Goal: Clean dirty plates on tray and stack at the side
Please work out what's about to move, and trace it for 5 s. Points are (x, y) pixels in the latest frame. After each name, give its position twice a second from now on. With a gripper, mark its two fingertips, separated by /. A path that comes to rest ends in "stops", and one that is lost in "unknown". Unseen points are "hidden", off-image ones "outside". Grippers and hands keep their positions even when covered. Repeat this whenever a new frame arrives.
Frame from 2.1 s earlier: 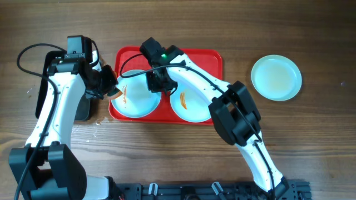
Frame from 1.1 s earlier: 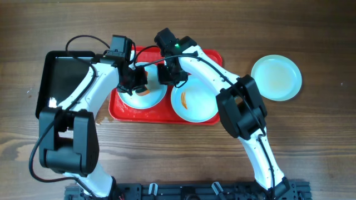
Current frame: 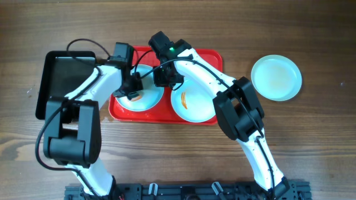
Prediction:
light blue plate: (139, 88) (138, 88) (138, 88) (137, 88) (137, 88) (137, 87) (137, 87) (137, 86) (137, 84) (143, 77) (169, 53)
orange and green sponge: (135, 96) (138, 92) (141, 89) (141, 92) (140, 94) (138, 96) (132, 100) (114, 98) (131, 96) (132, 98) (134, 96)
robot's left gripper: (132, 90)/(132, 90) (121, 86)/(121, 86) (138, 82)/(138, 82) (139, 84)/(139, 84) (117, 96)/(117, 96) (124, 89)/(125, 89) (128, 98)/(128, 98) (101, 85)/(101, 85) (128, 90)/(128, 90) stops
robot's right gripper: (163, 85)/(163, 85) (161, 85)/(161, 85) (161, 84)/(161, 84) (161, 84)/(161, 84) (160, 84)/(160, 84) (161, 83)/(161, 83) (161, 83)/(161, 83) (162, 82)/(162, 82) (160, 80)/(160, 80) (163, 80)/(163, 80) (198, 51)/(198, 51)

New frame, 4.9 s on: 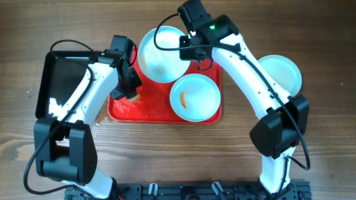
light blue plate: (164, 54) (188, 49) (191, 43) (193, 40) (189, 51) (244, 68) (276, 78) stops
orange and green sponge: (132, 96) (140, 94) stops
robot's left gripper: (130, 90)/(130, 90) (136, 87)/(136, 87) stops
robot's right gripper: (191, 52)/(191, 52) (211, 42)/(211, 42) (206, 33)/(206, 33) (206, 33)/(206, 33) (220, 49)/(220, 49) (305, 79)/(305, 79) (294, 83)/(302, 93) (237, 71)/(254, 79) (214, 94)/(223, 96) (214, 97)/(222, 98) (211, 97)/(219, 99)

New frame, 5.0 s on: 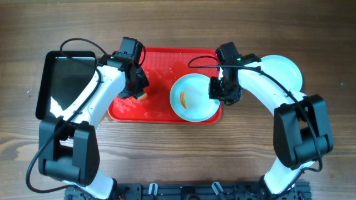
light blue plate: (195, 98) (195, 98) (195, 98) (195, 98) (189, 97) (168, 93) (155, 84) (152, 84) (164, 89) (157, 92) (157, 92)
orange and green sponge: (140, 95) (140, 95) (140, 95) (140, 95) (140, 95) (140, 95) (144, 96) (153, 93) (154, 92) (157, 90) (155, 98)
robot's left gripper: (137, 88)/(137, 88) (137, 88)/(137, 88) (137, 89)/(137, 88) (137, 89)/(137, 88) (137, 89)/(137, 89) (137, 89)/(137, 89) (141, 88)/(141, 88) (151, 85)/(151, 85) (152, 83)/(152, 83) (156, 83)/(156, 83) (152, 92)/(152, 92)
robot's right gripper: (211, 97)/(219, 99) (215, 94)/(225, 95) (215, 97)/(222, 98) (214, 98)/(220, 99) (207, 99)/(214, 100) (188, 96)/(190, 97) (176, 93)/(177, 93) (175, 91)/(175, 91) (188, 95)/(188, 95) (181, 96)/(181, 96) (182, 95)/(182, 95)

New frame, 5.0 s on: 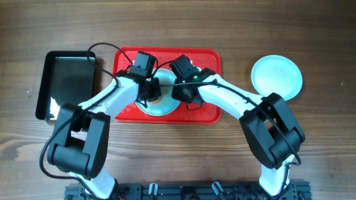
light blue plate: (157, 92) (154, 92) (157, 89) (151, 90) (141, 90) (136, 90) (136, 90) (140, 90) (150, 87) stops
orange and green sponge: (155, 98) (141, 91) (156, 88) (139, 93) hidden hidden (118, 91) (127, 93) (145, 92) hidden hidden
robot's left gripper: (152, 92)/(152, 92) (127, 87)/(127, 86) (153, 81)/(153, 81) (141, 86)/(141, 86) (117, 80)/(117, 80) (110, 82)/(110, 82) (114, 85)/(114, 85) (129, 87)/(129, 87) (152, 83)/(152, 83) (144, 87)/(144, 87) (111, 76)/(111, 76)
robot's right gripper: (182, 95)/(182, 95) (179, 95)/(179, 95) (181, 93)/(182, 93) (181, 93)/(181, 93) (180, 92)/(180, 92) (152, 86)/(166, 87) (157, 90)/(161, 91) (169, 92)/(169, 92) (178, 90)/(178, 90) stops

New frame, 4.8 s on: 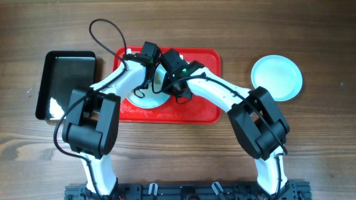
light blue plate: (148, 85) (153, 84) (152, 84) (149, 84) (162, 82) (207, 68) (206, 56) (199, 64) (201, 70) (238, 70) (275, 70)
orange and green sponge: hidden (141, 81) (152, 88) (132, 87) (128, 84) (137, 102) (143, 102) stops
robot's left gripper: (125, 82)/(125, 82) (131, 74)/(132, 74) (154, 81)/(154, 81) (127, 81)/(128, 81) (128, 83)/(128, 83) (135, 95)/(135, 95) (141, 95)/(141, 95) stops
robot's right gripper: (173, 90)/(173, 91) (177, 89)/(177, 89) (177, 89)/(177, 89) (172, 89)/(172, 90) (180, 86)/(180, 86) (226, 58)/(226, 58) (213, 45)/(213, 45) (207, 53)/(207, 53) (209, 57)/(209, 57) (311, 52)/(312, 52) (301, 76)/(301, 77)

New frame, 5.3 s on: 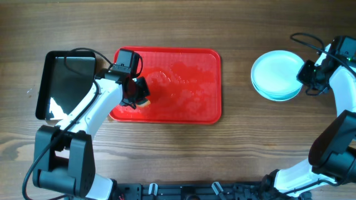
orange and green sponge: (143, 102) (143, 101) (105, 92) (80, 84) stops
robot's left gripper: (141, 95)/(141, 95) (141, 94)/(142, 94) (87, 71)/(87, 71) (62, 93)/(74, 69) (73, 106)/(85, 81) stops
robot's right gripper: (303, 78)/(305, 80) (256, 54)/(267, 68) (178, 79)/(201, 89) (165, 93)/(190, 99) (203, 122)/(234, 125) (203, 112)/(235, 112) (233, 103)/(255, 98) (248, 104)/(273, 101) (252, 103)/(282, 100) stops

